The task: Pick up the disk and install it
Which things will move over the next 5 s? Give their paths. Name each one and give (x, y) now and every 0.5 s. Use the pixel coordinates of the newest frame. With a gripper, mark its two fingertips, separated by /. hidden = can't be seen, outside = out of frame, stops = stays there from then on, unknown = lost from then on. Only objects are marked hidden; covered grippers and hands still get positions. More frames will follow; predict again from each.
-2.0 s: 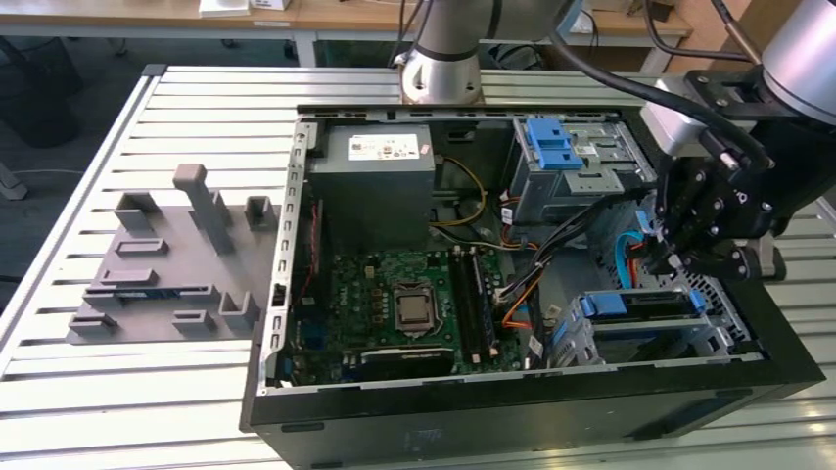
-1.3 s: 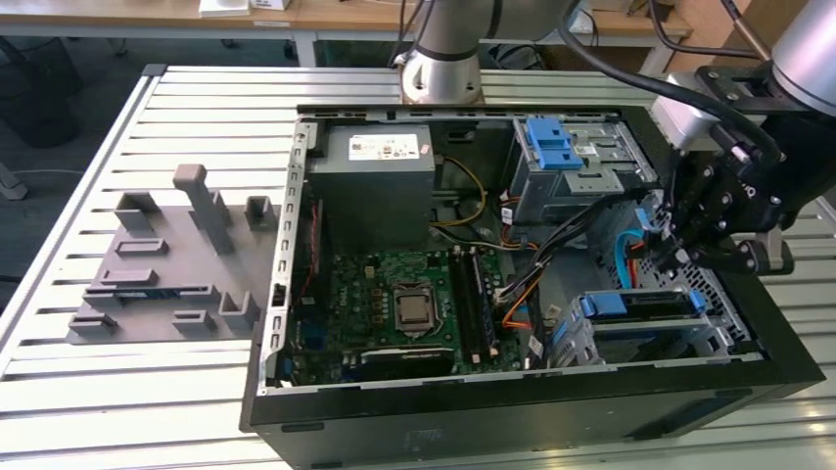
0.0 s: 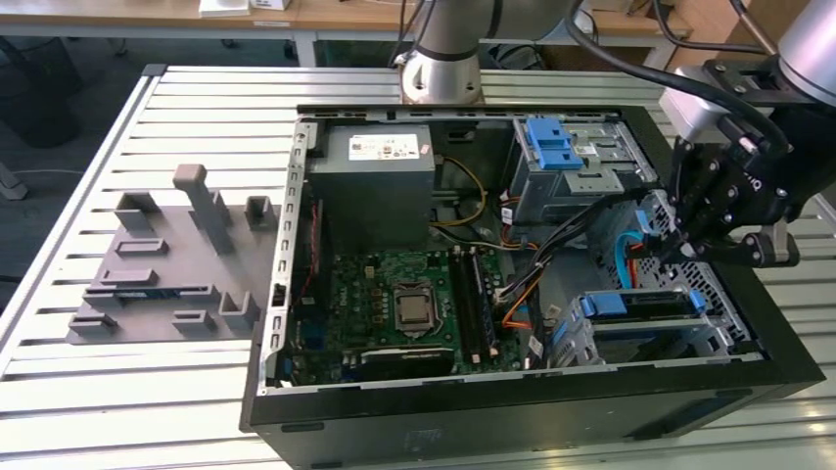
gripper: (670, 257)/(670, 257) (670, 253)/(671, 253) (671, 247)/(672, 248) (671, 243)/(672, 244) (670, 241)/(671, 241) (671, 241)/(672, 241) (670, 238)/(674, 245) stops

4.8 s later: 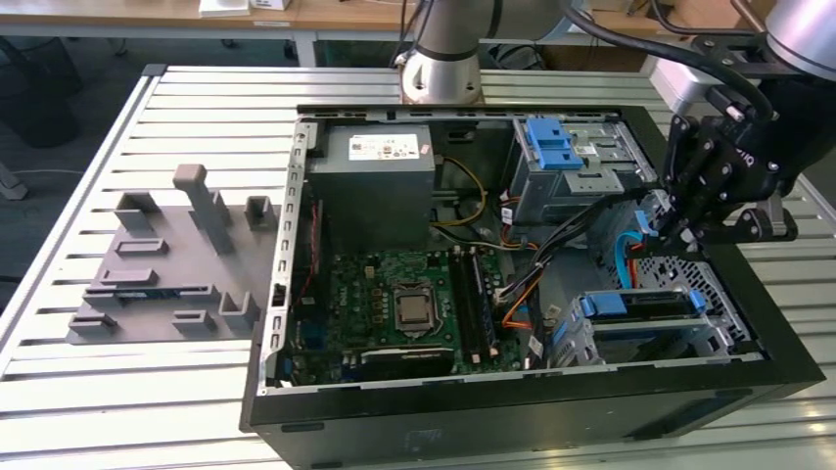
gripper: (665, 235)/(672, 248) (665, 239)/(672, 252) (665, 242)/(672, 254) (667, 245)/(670, 251) (666, 245)/(669, 251) (664, 246)/(667, 252) (663, 250)/(666, 256) (665, 258)/(668, 265) stops

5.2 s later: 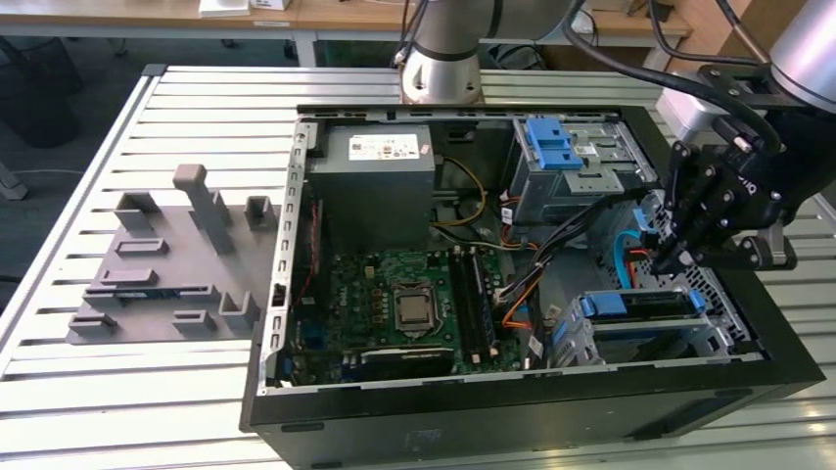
gripper: (666, 262)/(669, 269) (667, 267)/(670, 273) (668, 268)/(671, 274) (668, 271)/(671, 277) (668, 276)/(672, 283) (668, 279)/(671, 285) (668, 281)/(671, 287) stops

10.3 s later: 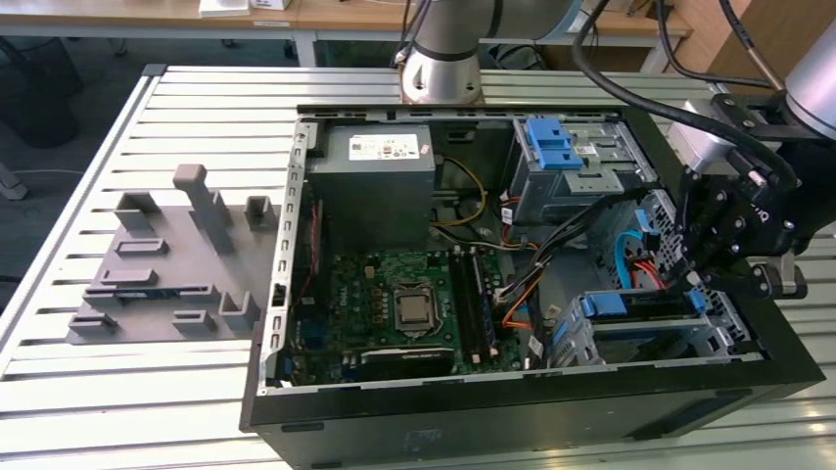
gripper: (677, 286)/(677, 286) (678, 285)/(678, 285) (678, 284)/(678, 285) (678, 284)/(678, 285) (675, 284)/(675, 285) (677, 282)/(678, 282) (674, 281)/(674, 281) (666, 281)/(666, 281) (670, 276)/(670, 276) (663, 275)/(663, 275) (661, 273)/(661, 273)

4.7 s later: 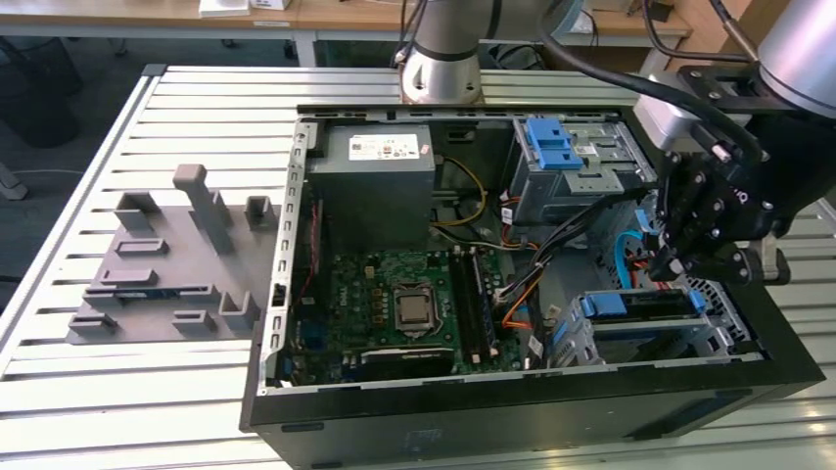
gripper: (660, 275)/(661, 275) (662, 271)/(662, 271) (666, 264)/(666, 265) (664, 259)/(664, 260) (662, 254)/(662, 255) (661, 249)/(661, 250) (661, 244)/(661, 245) (660, 239)/(660, 240) (657, 233)/(657, 234) stops

